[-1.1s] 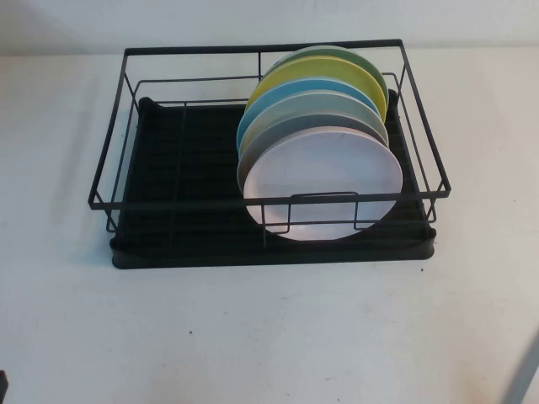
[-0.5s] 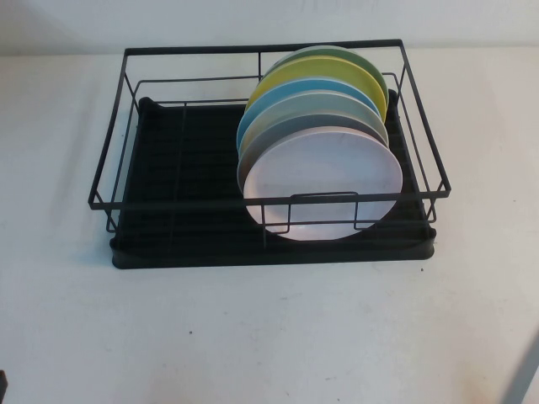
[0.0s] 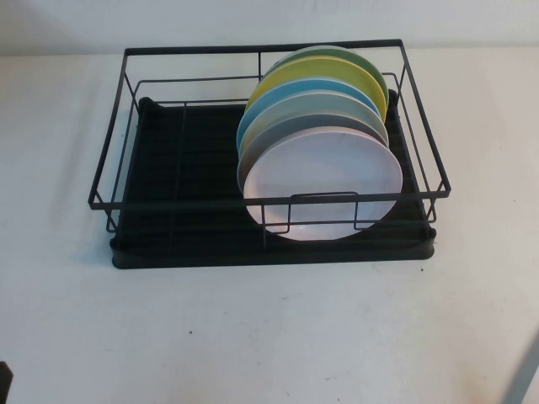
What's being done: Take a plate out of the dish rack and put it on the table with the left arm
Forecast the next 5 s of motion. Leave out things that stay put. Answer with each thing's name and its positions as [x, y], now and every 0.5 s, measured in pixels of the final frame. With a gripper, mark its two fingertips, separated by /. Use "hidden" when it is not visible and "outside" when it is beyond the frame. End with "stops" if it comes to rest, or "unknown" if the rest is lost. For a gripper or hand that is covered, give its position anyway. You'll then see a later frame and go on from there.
pale pink plate: [323, 183] [323, 183] [323, 183] [323, 183] [323, 183] [323, 183] [324, 181] [325, 123] [307, 58] [252, 252] [259, 334]
robot's left gripper: outside outside outside [104, 175]/[104, 175] [255, 129]/[266, 172] [311, 122]/[324, 161] [312, 133]/[324, 164] [313, 78]/[315, 84] [229, 6]/[234, 10] [187, 229]/[190, 230] [200, 291]/[203, 292]

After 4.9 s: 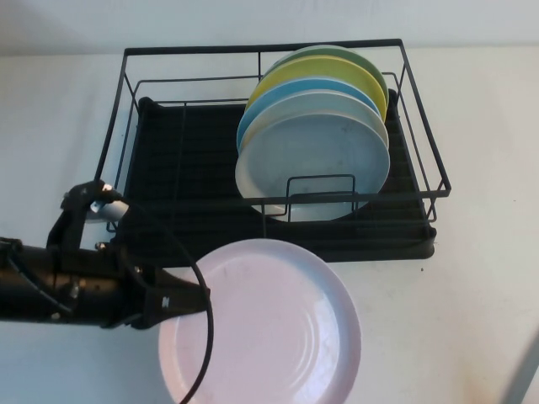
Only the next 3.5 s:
pale pink plate: [259, 337] [258, 324] [275, 333] [275, 338] stops
robot's left gripper: [200, 298]/[203, 299] [204, 289]/[213, 290] [185, 269]/[206, 277] [141, 189]/[142, 190] [108, 300]/[109, 301] [68, 272]/[69, 272] outside outside

